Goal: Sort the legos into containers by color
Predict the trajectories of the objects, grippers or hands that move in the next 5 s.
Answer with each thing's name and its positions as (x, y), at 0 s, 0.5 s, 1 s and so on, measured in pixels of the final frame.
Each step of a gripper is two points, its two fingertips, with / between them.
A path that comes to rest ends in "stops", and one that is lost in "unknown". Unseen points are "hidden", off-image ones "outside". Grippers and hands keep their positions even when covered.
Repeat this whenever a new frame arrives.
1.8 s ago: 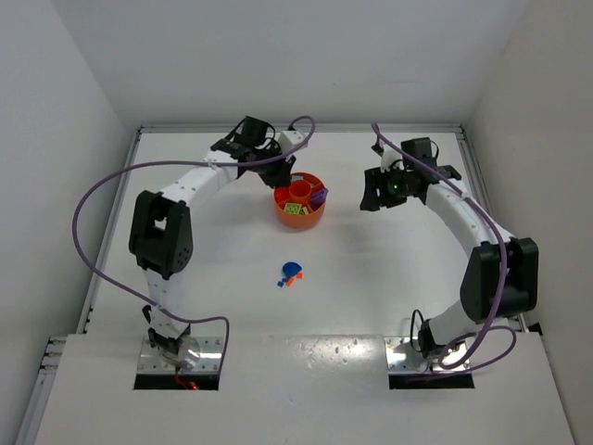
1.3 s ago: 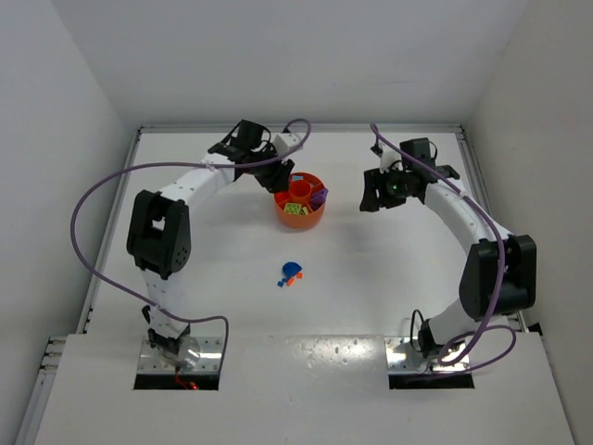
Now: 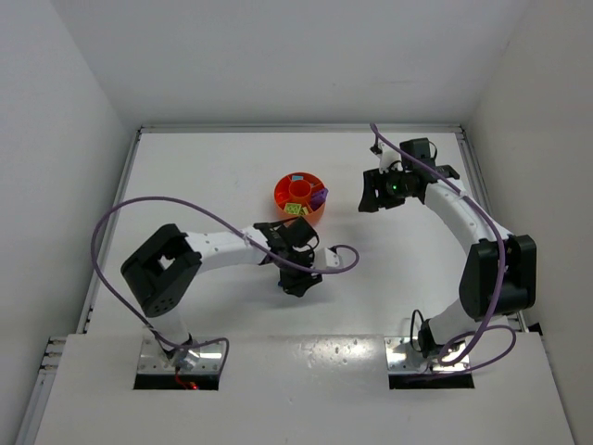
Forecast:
robot's left gripper: (302, 287)/(302, 296) (294, 266)/(296, 275) (287, 257)/(291, 271) (292, 260)/(295, 275) (290, 268)/(293, 284) (288, 270)/(292, 285) (294, 271)/(297, 285) (293, 270)/(297, 285) (291, 268)/(295, 284) (291, 271)/(293, 283) (289, 275)/(291, 282)

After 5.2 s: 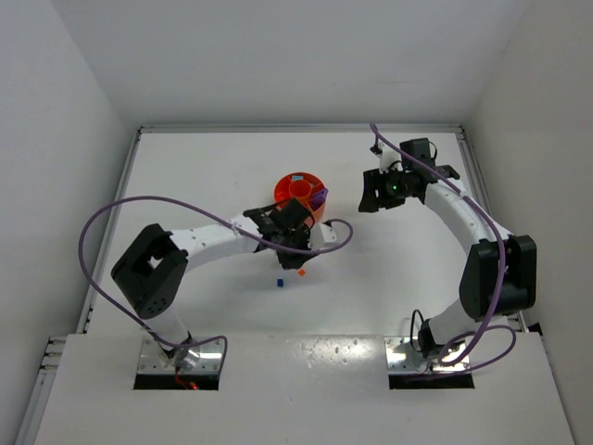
robot's left gripper: (298, 261)/(299, 267) (299, 200)/(302, 206) (287, 179)/(291, 183) (283, 177)/(292, 185) (277, 200)/(282, 209) (300, 265)/(298, 274) (302, 267)/(297, 275) (305, 271)/(298, 280) (307, 270)/(299, 279) (306, 272)/(300, 278) (303, 275)/(301, 277)

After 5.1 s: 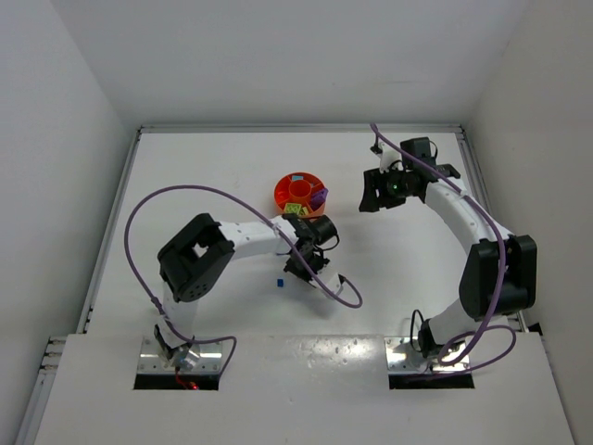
robot's left gripper: (303, 275)/(301, 277) (304, 266)/(302, 269) (281, 182)/(282, 186) (281, 182)/(282, 185) (286, 186)/(286, 189) (284, 181)/(287, 191) (269, 235)/(271, 245) (277, 256)/(282, 268) (279, 241)/(287, 255) (283, 241)/(290, 254) (287, 242)/(291, 249)

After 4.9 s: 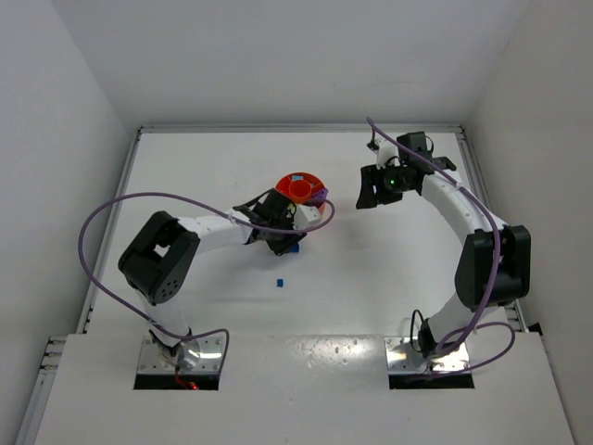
tiny blue lego: hidden hidden (293, 282) (297, 292) stops
robot's left gripper: (286, 242)/(291, 251) (286, 241)/(287, 243) (282, 242)/(286, 248) (289, 241)/(293, 248) (291, 237)/(295, 244) (288, 235)/(292, 241) (287, 229)/(293, 237) (277, 242)/(284, 247) (277, 239)/(284, 243) (280, 238)/(286, 241) (287, 241)/(288, 242)

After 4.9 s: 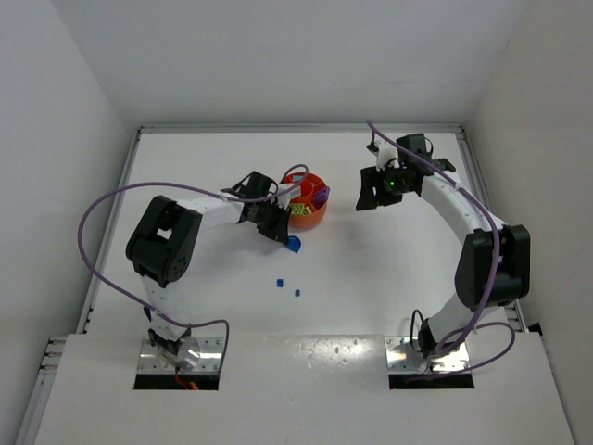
rounded blue lego piece: (293, 244) (290, 252) (291, 245) (296, 209) (295, 185) (296, 180) (297, 175) (298, 175) (299, 179) (300, 184) hidden
robot's left gripper: (287, 241)/(288, 242) (286, 247)/(286, 247) (286, 238)/(286, 238) (290, 203)/(290, 203) (288, 181)/(288, 181) (286, 174)/(286, 174) (286, 168)/(286, 168) (293, 175)/(293, 175) stops

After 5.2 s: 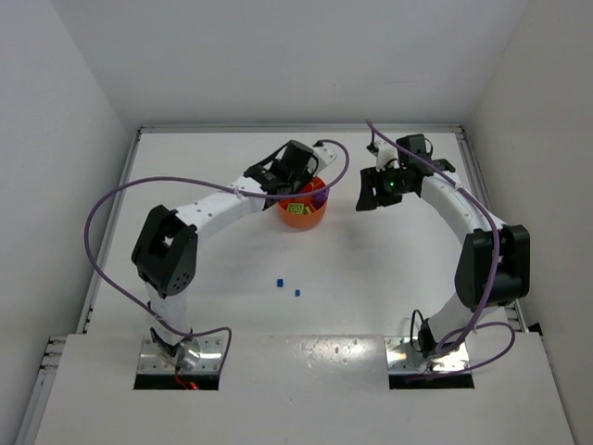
robot's left gripper: (293, 179)/(293, 179) (291, 173)/(297, 179) (219, 149)/(251, 160) (177, 177)/(208, 179) (173, 183)/(203, 184) (173, 183)/(203, 184) (174, 184)/(204, 185) (178, 187)/(207, 188) (180, 183)/(208, 185) (182, 188)/(210, 189) (183, 190)/(211, 191)
robot's right gripper: (357, 208)/(371, 205) (357, 208)/(370, 205) (317, 253)/(324, 244) (285, 281)/(292, 264) (273, 285)/(279, 266) (277, 293)/(281, 276) (278, 289)/(279, 284) (277, 270)/(279, 265) (284, 179)/(287, 176) (303, 171)/(307, 168) (302, 180)/(305, 178)

